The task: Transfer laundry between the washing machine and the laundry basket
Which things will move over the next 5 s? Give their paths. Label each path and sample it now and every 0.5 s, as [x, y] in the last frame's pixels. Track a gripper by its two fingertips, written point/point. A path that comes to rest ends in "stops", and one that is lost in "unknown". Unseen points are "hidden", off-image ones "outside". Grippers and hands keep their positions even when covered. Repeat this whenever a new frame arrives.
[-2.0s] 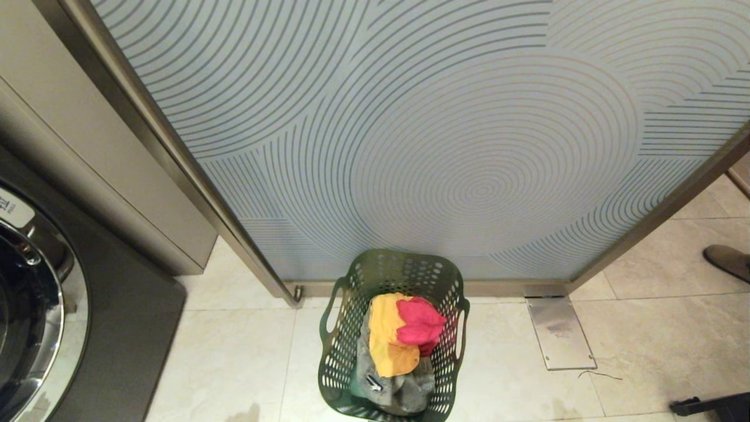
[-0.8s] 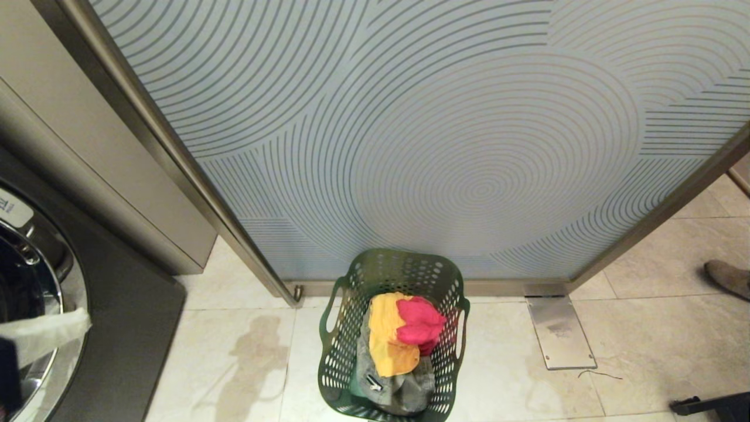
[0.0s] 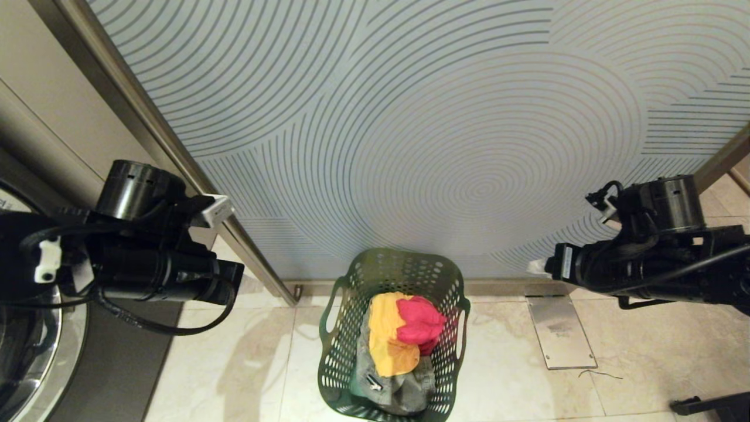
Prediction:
robot's left gripper: [230, 278]/[262, 285] [254, 276]/[296, 288] [273, 282]/[314, 296] [288, 286]/[327, 300] [299, 284]/[336, 297] [300, 284]/[338, 297] [299, 285]/[336, 298] [297, 286]/[335, 299] [300, 291]/[337, 304] [303, 302]/[339, 315] [315, 311]/[350, 324]
robot's right gripper: [532, 264]/[551, 270] [481, 277]/[517, 288] [463, 287]/[503, 300] [452, 293]/[492, 307] [433, 285]/[471, 299] [426, 295]/[465, 308] [428, 305]/[469, 317] [422, 304]/[461, 316] stops

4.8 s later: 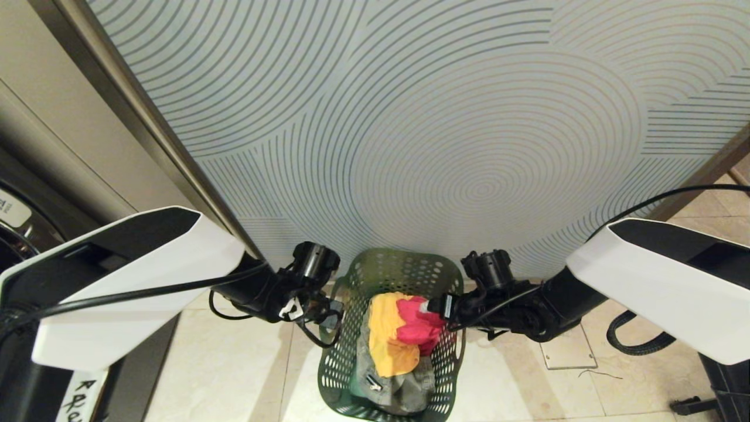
green laundry basket with clothes: [393, 336] [393, 336] [394, 337] [396, 338] [397, 339] [399, 339] [404, 339] [408, 339] [410, 336] stops
robot's left gripper: [308, 305]/[344, 318] [321, 326]/[356, 337] [336, 328]/[372, 335] [351, 327]/[387, 335] [351, 327]/[388, 335] [353, 327]/[389, 334] [368, 329]/[376, 330] [375, 328]/[379, 329] stops
robot's right gripper: [422, 306]/[460, 318] [419, 304]/[457, 315] [418, 304]/[456, 315] [419, 304]/[456, 316] [419, 305]/[457, 316] [419, 304]/[457, 316] [431, 307]/[446, 312] [436, 310]/[440, 311] [432, 299]/[436, 301] [425, 308]/[429, 309] [430, 311]/[433, 312]

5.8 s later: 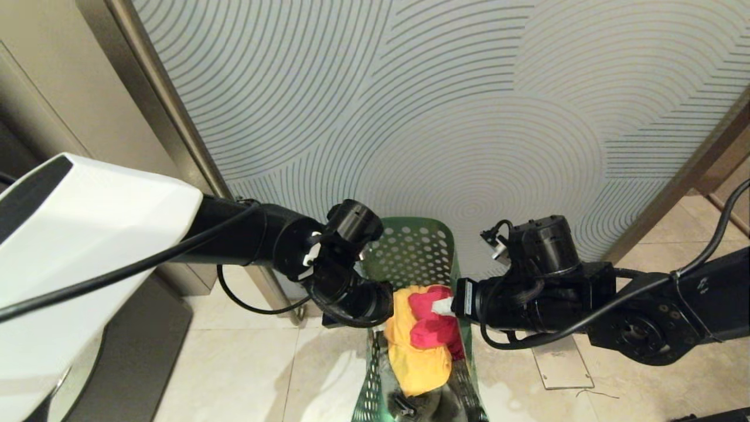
green laundry basket with clothes: [417, 335] [416, 339] [416, 341] [416, 343] [416, 344] [417, 345] stops
robot's right gripper: [431, 306]/[435, 307] [439, 303]/[443, 305] [442, 300]/[446, 302] [442, 300]/[446, 301] [442, 302]/[446, 303] [446, 305]/[450, 305] [447, 308]/[452, 308] stops

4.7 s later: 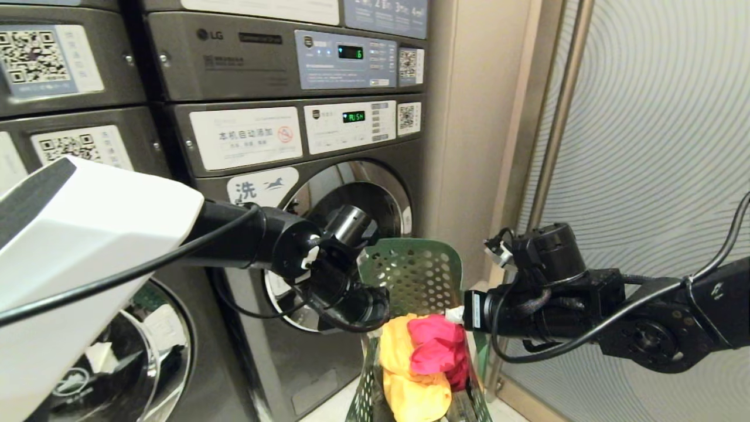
green laundry basket with clothes: [417, 349] [419, 351] [420, 352] [420, 353] [429, 357] [443, 361] [453, 364] [458, 367] [462, 367] [479, 363] [505, 363]
robot's left gripper: [379, 331]/[383, 330] [379, 332]/[383, 331] [377, 338]/[382, 337] [378, 339]/[382, 338] [386, 342]/[390, 342] [420, 342]/[424, 341] [432, 344]/[437, 343] [438, 337]/[443, 337] [442, 340]/[447, 339] [466, 329]/[471, 328] [493, 338]/[498, 338]
robot's right gripper: [447, 312]/[451, 312] [447, 313]/[452, 314] [449, 316]/[454, 317] [452, 318]/[456, 318] [457, 323]/[462, 323] [490, 330]/[495, 330] [493, 327]/[497, 327] [491, 325]/[496, 326] [493, 325]/[497, 325] [509, 315]/[513, 315] [531, 313]/[536, 314]

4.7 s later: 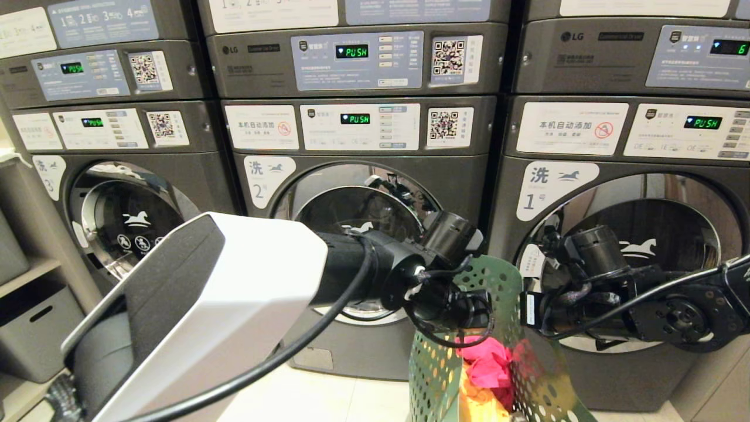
green laundry basket with clothes: [490, 361] [517, 365] [519, 366] [519, 364] [518, 360] [518, 354] [521, 351] [526, 356] [524, 359] stops
robot's left gripper: [479, 325]/[484, 325] [503, 349]/[508, 349] [503, 351]/[508, 352] [508, 357]/[514, 357] [513, 359]/[519, 360] [518, 366]/[523, 366] [528, 371]/[533, 372] [528, 383]/[533, 384] stops
robot's right gripper: [520, 311]/[524, 312] [542, 312]/[546, 312] [545, 313]/[549, 314] [548, 313]/[552, 314] [551, 312]/[555, 313] [556, 313]/[561, 314] [563, 314]/[568, 315] [573, 336]/[578, 337] [571, 347]/[576, 348] stops

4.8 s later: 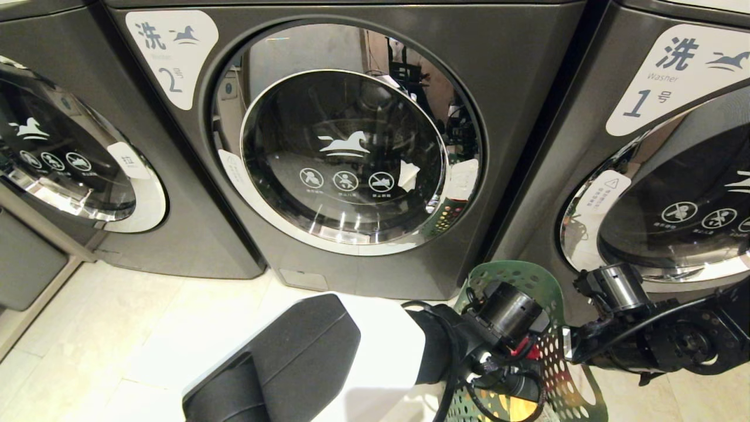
robot's left gripper: [525, 385]/[530, 387] [525, 385]/[530, 386] [526, 385]/[531, 387] [527, 386]/[533, 388] [529, 388]/[535, 390] [529, 389]/[534, 391] [524, 387]/[530, 388] [523, 388]/[529, 389] [523, 388]/[529, 390] [495, 385]/[536, 399] [429, 380]/[476, 405]
robot's right gripper: [567, 348]/[571, 349] [566, 350]/[571, 350] [566, 349]/[571, 350] [566, 349]/[571, 350] [567, 349]/[571, 349] [565, 345]/[570, 346] [566, 345]/[570, 346] [558, 345]/[577, 347] [547, 339]/[592, 345] [544, 338]/[598, 346] [541, 341]/[599, 348]

